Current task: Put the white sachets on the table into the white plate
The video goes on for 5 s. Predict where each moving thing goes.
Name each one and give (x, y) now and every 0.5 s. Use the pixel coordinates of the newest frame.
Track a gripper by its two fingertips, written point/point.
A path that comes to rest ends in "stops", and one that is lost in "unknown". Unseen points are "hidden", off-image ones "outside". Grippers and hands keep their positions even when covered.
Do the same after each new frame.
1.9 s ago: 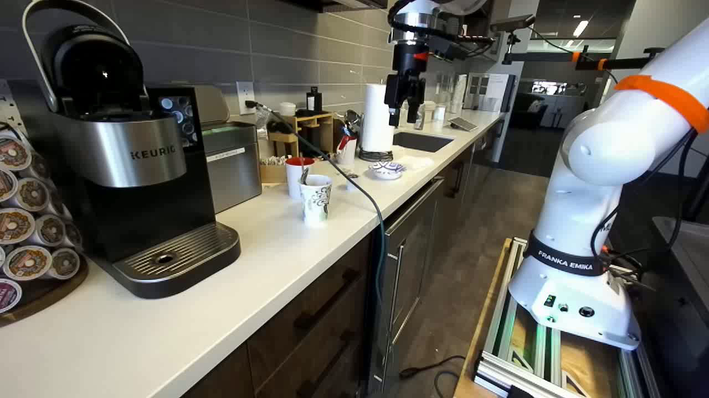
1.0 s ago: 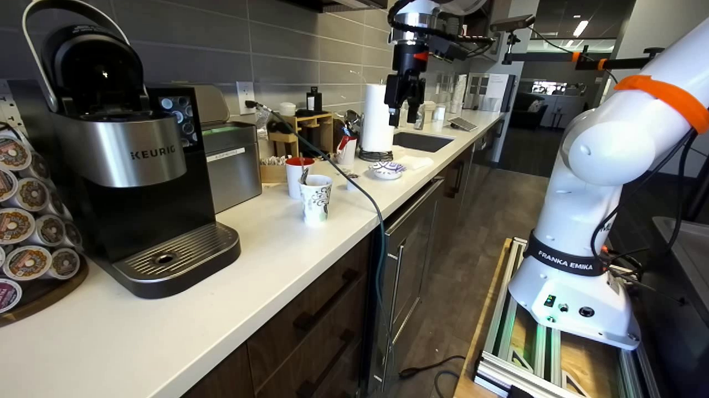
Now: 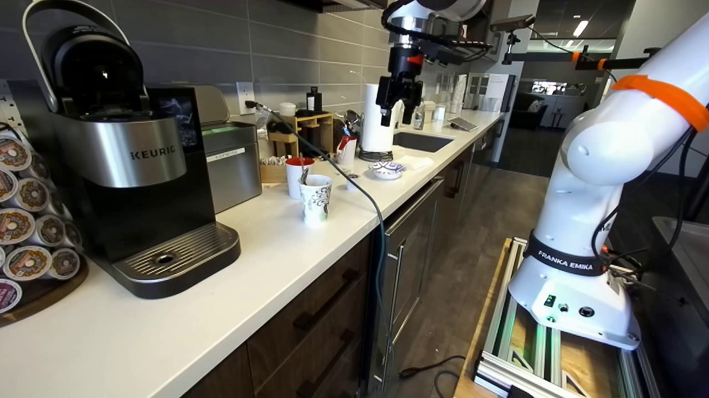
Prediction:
gripper: (405, 124)/(386, 127) (398, 136)/(375, 139) (402, 144)/(379, 148) (401, 144)/(379, 147) (392, 144)/(368, 146) (371, 140)/(353, 145) (366, 145)/(353, 150) (360, 145)/(347, 151) (355, 157)/(342, 167) (352, 167)/(338, 173) (358, 163)/(344, 167)

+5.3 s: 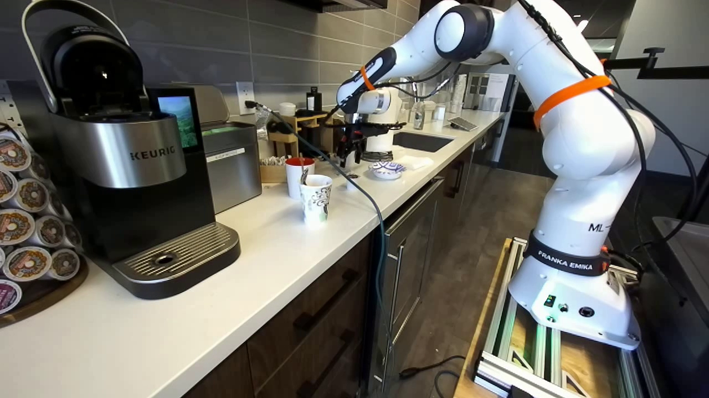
white sachet: (346, 171) (346, 171) (346, 171) (345, 170) (348, 167) (361, 161) (379, 154) (388, 162) (388, 167) stops
gripper: (357, 163)/(344, 167) (353, 168)/(339, 173) (351, 171)/(338, 176) (345, 171)/(340, 173) (345, 172)/(345, 172) (359, 155)/(359, 155) (379, 155)/(379, 155) (391, 164)/(390, 164) (385, 158)/(377, 160) (363, 151)/(350, 154) (351, 162)/(339, 168)

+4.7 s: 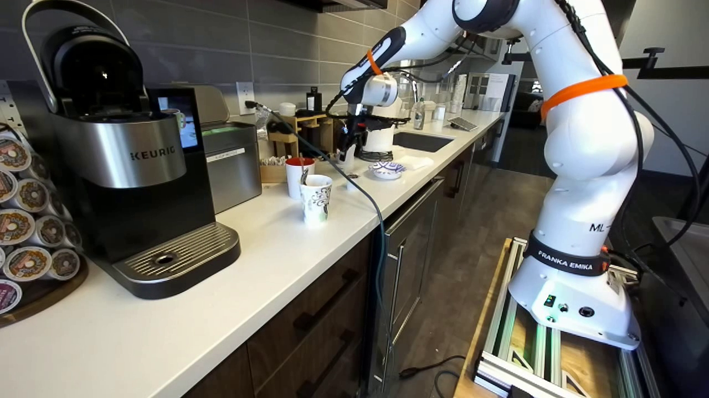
white sachet: (340, 174) (340, 174) (340, 174) (340, 174) (342, 171) (348, 166) (360, 164) (376, 163) (384, 166) stops
gripper: (356, 157)/(343, 161) (351, 165)/(339, 171) (346, 165)/(334, 171) (344, 168)/(334, 174) (345, 169)/(341, 171) (350, 170)/(350, 170) (357, 154)/(357, 155) (380, 155)/(380, 155) (388, 162)/(384, 164) (388, 154)/(379, 156) (394, 154)/(382, 160)

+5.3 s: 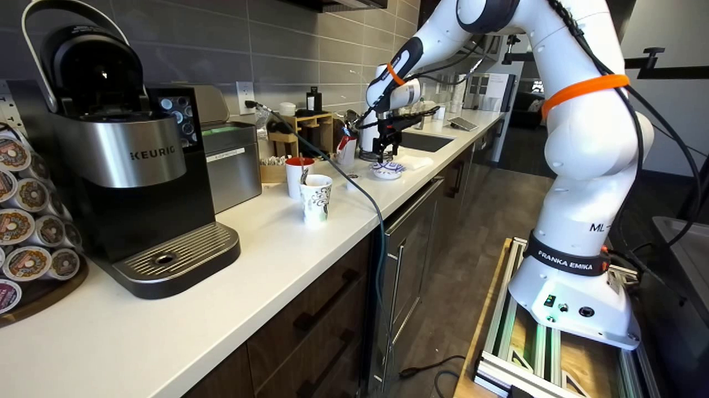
gripper: (394, 155)/(381, 163) (391, 158)/(377, 166) (385, 158)/(371, 165) (385, 159)/(370, 165) (386, 160)/(371, 166) (386, 164)/(371, 171) (386, 164)/(371, 171) (389, 159)/(374, 165) (397, 157)/(381, 164) (378, 150)/(364, 154) (360, 150)/(353, 157)

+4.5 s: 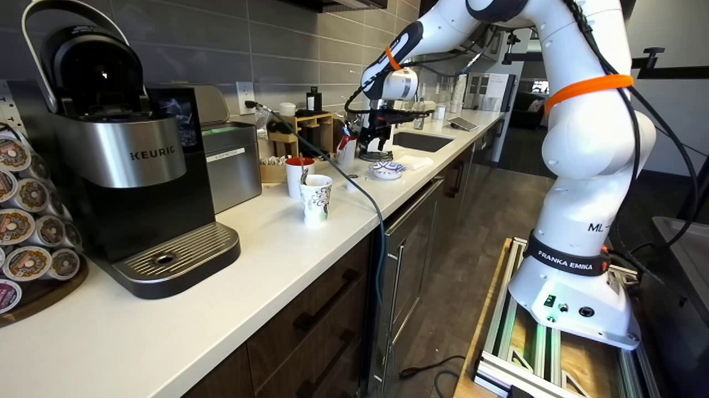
gripper: (379, 150)/(365, 154) (361, 150)/(353, 156) (359, 158)/(355, 166) (355, 166)/(352, 175) (355, 165)/(357, 173) (354, 165)/(361, 172) (357, 167)/(364, 174) (354, 166)/(362, 174) (352, 168)/(363, 175) (350, 171)/(360, 178) (352, 172)/(356, 175)

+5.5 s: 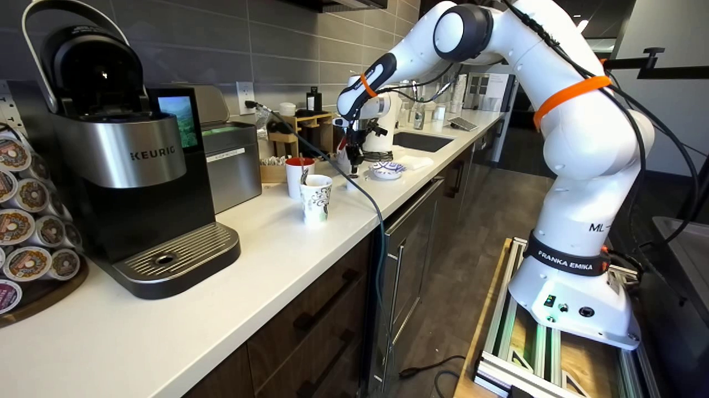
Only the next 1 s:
white sachet: (356, 172) (358, 162) (374, 154)
gripper: (354, 172)/(355, 172) (356, 162)/(356, 163) (372, 157)/(373, 157)

